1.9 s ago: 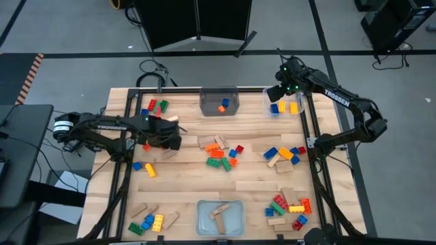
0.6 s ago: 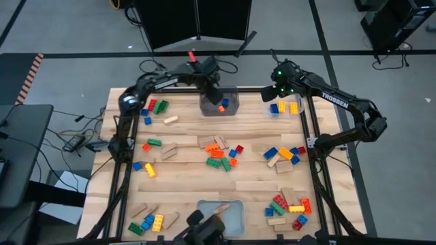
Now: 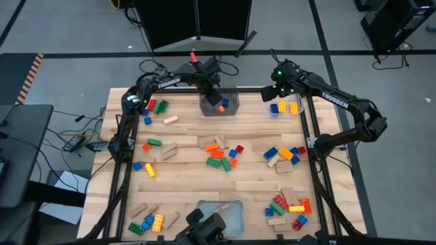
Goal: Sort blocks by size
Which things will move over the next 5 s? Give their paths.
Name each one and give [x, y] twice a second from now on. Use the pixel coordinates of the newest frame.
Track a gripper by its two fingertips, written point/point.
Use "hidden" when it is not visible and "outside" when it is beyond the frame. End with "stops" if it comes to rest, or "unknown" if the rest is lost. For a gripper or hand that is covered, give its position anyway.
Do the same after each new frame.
robot's left gripper: [210, 94]/[213, 97] [210, 94]/[213, 97] [211, 81]/[214, 85] [202, 93]/[205, 98] [193, 116]/[196, 120] [175, 131]/[178, 134] [170, 145]/[171, 149] [169, 147]/[171, 151] [169, 147]/[171, 151] [172, 144]/[174, 149] [172, 144]/[174, 149]
robot's right gripper: [267, 94]/[273, 92] [267, 94]/[273, 92] [267, 94]/[273, 92] [266, 95]/[272, 93] [265, 97]/[270, 93] [251, 110]/[255, 104] [224, 135]/[228, 129] [247, 158]/[252, 153] [271, 194]/[277, 189] [265, 223]/[274, 215] [266, 229]/[276, 219]

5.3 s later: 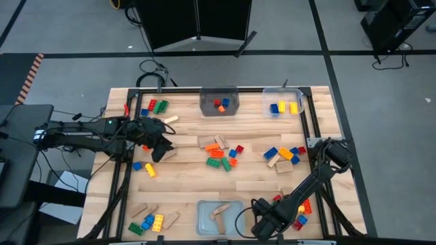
robot's right gripper: [265, 230]/[275, 220] [270, 230]/[277, 219] [272, 231]/[275, 218] [271, 222]/[273, 213] [271, 215]/[273, 210] [258, 196]/[261, 191] [231, 211]/[232, 206] [226, 213]/[227, 206] [227, 211]/[229, 204] [237, 177]/[240, 168] [235, 170]/[238, 158]

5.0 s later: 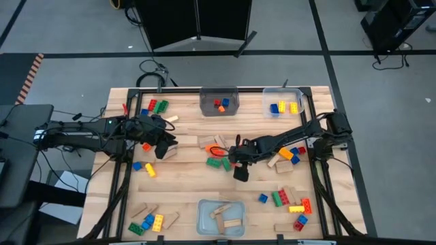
small orange brick: [233, 162] [233, 162] [232, 162] hidden hidden hidden hidden [232, 107] stops
robot's left gripper: [176, 138]/[178, 143] [176, 138]/[178, 143] [176, 137]/[178, 141] [176, 131]/[179, 136] [177, 125]/[179, 129] [177, 125]/[180, 129] [178, 132]/[180, 136] [177, 149]/[178, 154] [172, 162]/[176, 166] [169, 186]/[173, 188] [161, 196]/[165, 198]
robot's right gripper: [235, 170]/[238, 158] [233, 167]/[235, 156] [231, 166]/[232, 158] [231, 147]/[231, 141] [219, 105]/[221, 100] [225, 107]/[230, 99] [234, 107]/[244, 99] [250, 147]/[259, 139] [265, 159]/[274, 152] [272, 166]/[278, 156] [272, 166]/[278, 156]

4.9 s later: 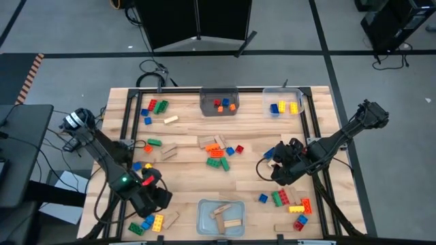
robot's left gripper: [159, 193]/[163, 196] [167, 200]/[172, 202] [167, 207]/[172, 209] [176, 206]/[181, 210] [177, 213]/[181, 217] [175, 211]/[179, 216] [171, 217]/[176, 221] stops

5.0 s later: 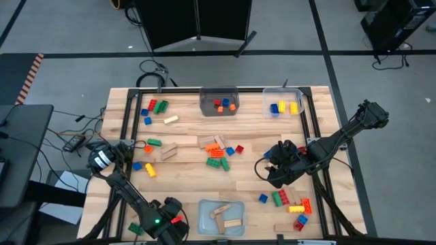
robot's left gripper: [171, 217]/[176, 222] [171, 215]/[173, 217] [195, 202]/[197, 205] [212, 205]/[213, 207] [210, 203]/[214, 212] [202, 184]/[206, 192] [165, 133]/[171, 136] [162, 104]/[168, 108] [163, 100]/[169, 104] [160, 102]/[166, 106] [164, 107]/[168, 109]
robot's right gripper: [265, 169]/[270, 159] [265, 169]/[270, 159] [263, 170]/[268, 160] [263, 171]/[267, 161] [263, 171]/[267, 161] [260, 165]/[265, 156] [255, 148]/[262, 141] [250, 139]/[257, 134] [250, 135]/[258, 131] stops

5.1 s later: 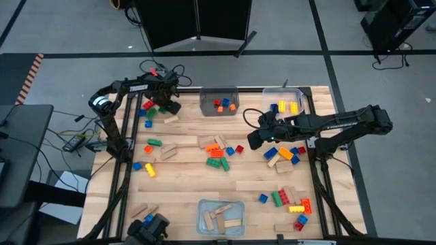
long green brick: [163, 108] [163, 104] hidden [218, 100] [245, 98] [259, 95] [261, 94] [260, 94] [259, 94] [263, 94] [268, 94]
robot's left gripper: [164, 107]/[168, 110] [164, 102]/[169, 105] [190, 106]/[195, 108] [219, 99]/[223, 102] [245, 98]/[249, 102] [261, 92]/[265, 97] [261, 92]/[265, 96] [260, 94]/[264, 99] [259, 94]/[263, 99] [258, 93]/[263, 98] [253, 83]/[260, 90]
robot's right gripper: [250, 135]/[258, 131] [253, 136]/[260, 131] [273, 127]/[278, 122] [265, 126]/[270, 122] [255, 118]/[262, 110] [258, 106]/[266, 99] [256, 103]/[262, 97] [253, 100]/[258, 95] [253, 99]/[257, 96] [253, 100]/[257, 97] [259, 96]/[262, 94]

